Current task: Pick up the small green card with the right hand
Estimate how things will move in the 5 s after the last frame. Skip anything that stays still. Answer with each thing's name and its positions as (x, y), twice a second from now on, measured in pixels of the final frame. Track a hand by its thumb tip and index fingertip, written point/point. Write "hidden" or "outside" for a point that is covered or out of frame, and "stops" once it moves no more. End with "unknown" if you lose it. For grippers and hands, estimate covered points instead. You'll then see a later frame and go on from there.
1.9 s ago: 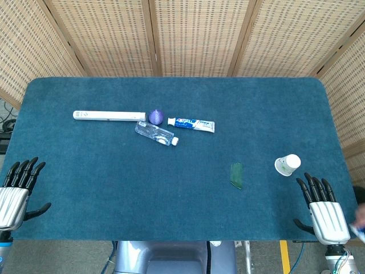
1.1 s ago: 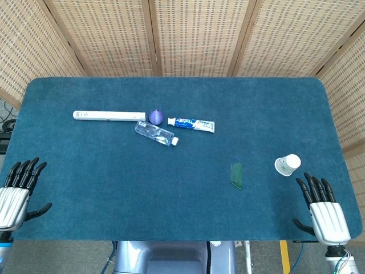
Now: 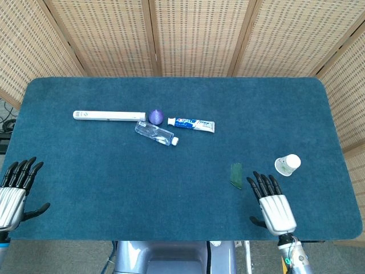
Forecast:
right robot hand: (250, 217)/(248, 178) (234, 204)/(233, 166) (231, 198)/(231, 161) (229, 193)/(231, 157) (231, 190)/(234, 154) (233, 188)/(237, 154) (234, 188)/(238, 154) (236, 185)/(241, 152) (238, 182)/(243, 149) (237, 183)/(241, 155) (237, 183)/(239, 165)

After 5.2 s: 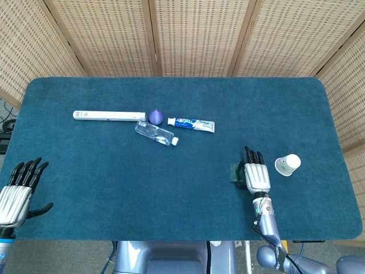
small green card: (236, 172) (237, 172) (237, 172) (236, 173) (237, 173) (237, 173) (237, 172) (237, 169) (237, 167) (240, 153) (264, 158)
right robot hand: (236, 182)/(238, 170) (236, 181)/(238, 174) (236, 180)/(238, 175) (238, 181)/(239, 176) (239, 182)/(240, 177) (240, 181)/(241, 177) (240, 180)/(241, 176) (240, 176)/(242, 172) (238, 170)/(241, 167) (241, 156)/(244, 153) (263, 160)/(271, 135)

